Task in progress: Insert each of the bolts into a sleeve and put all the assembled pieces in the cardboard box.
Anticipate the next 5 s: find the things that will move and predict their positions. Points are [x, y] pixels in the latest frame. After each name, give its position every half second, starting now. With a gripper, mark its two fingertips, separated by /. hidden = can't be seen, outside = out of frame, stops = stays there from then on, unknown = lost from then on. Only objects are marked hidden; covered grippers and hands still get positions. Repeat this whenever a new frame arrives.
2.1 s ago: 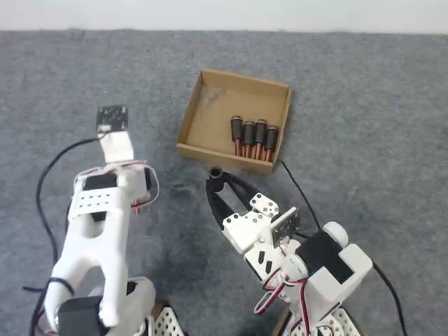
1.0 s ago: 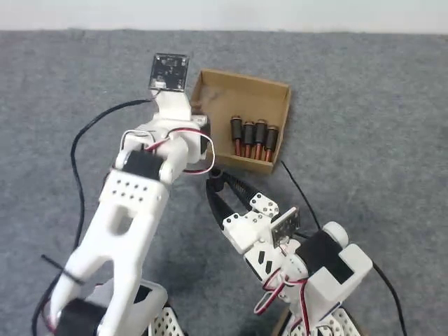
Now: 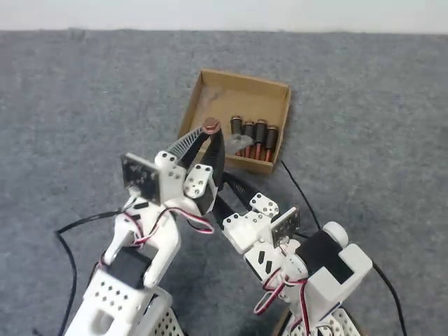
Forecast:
copper bolt: [211, 136] [210, 148] [211, 155] [213, 165] [214, 171] [215, 172] [216, 174] [217, 178] [218, 183] stops
left gripper: [205, 129]/[218, 132] [203, 142]/[217, 145] [205, 150]/[218, 154] [206, 159]/[219, 163] [207, 165]/[220, 168] [207, 165]/[221, 169] [206, 165]/[224, 168] [204, 165]/[227, 168] [202, 163]/[223, 167] [195, 162]/[214, 165] [170, 165]/[184, 167]

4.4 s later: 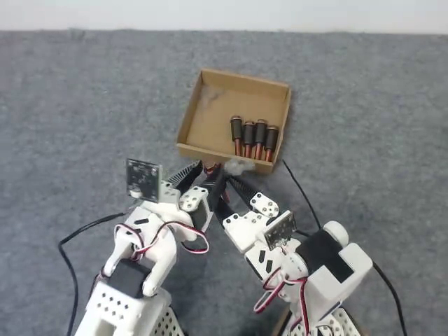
copper bolt: [218, 183] [220, 181] [222, 180] [224, 178] [227, 176] [237, 166] [236, 131] [229, 114] [225, 116] [224, 122] [223, 128]
black sleeve: [216, 179] [218, 178] [221, 177] [223, 176] [226, 175] [237, 164] [235, 129] [227, 110] [224, 111] [224, 117] [223, 124]
left gripper: [200, 162]/[221, 165] [175, 164]/[190, 167] [149, 167]/[160, 168] [124, 169]/[130, 169] [117, 180]/[123, 179] [113, 187]/[120, 186] [115, 191]/[122, 191] [124, 196]/[131, 196] stops
right gripper: [210, 182]/[225, 176] [212, 180]/[227, 174] [213, 179]/[229, 173] [215, 177]/[231, 171] [218, 175]/[234, 170] [229, 165]/[245, 161] [227, 129]/[243, 125] [220, 111]/[235, 106] [218, 116]/[233, 111] [222, 117]/[238, 112] [227, 118]/[243, 114]

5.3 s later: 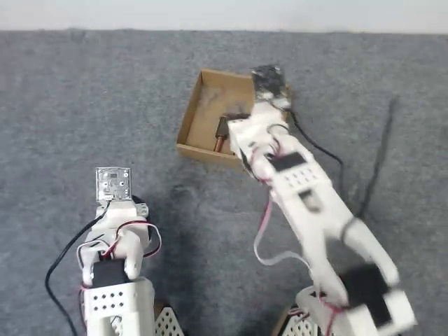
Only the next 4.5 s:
left gripper: [127, 197]/[133, 196] [131, 197]/[137, 196] [138, 200]/[144, 200] [143, 212]/[149, 213] [139, 218]/[145, 218] [134, 224]/[142, 224] [130, 230]/[138, 230] stops
right gripper: [230, 119]/[246, 116] [279, 129]/[289, 126] [306, 160]/[313, 160] [296, 196]/[303, 196] [300, 208]/[307, 208] [303, 219]/[310, 219] [307, 231]/[314, 231] stops

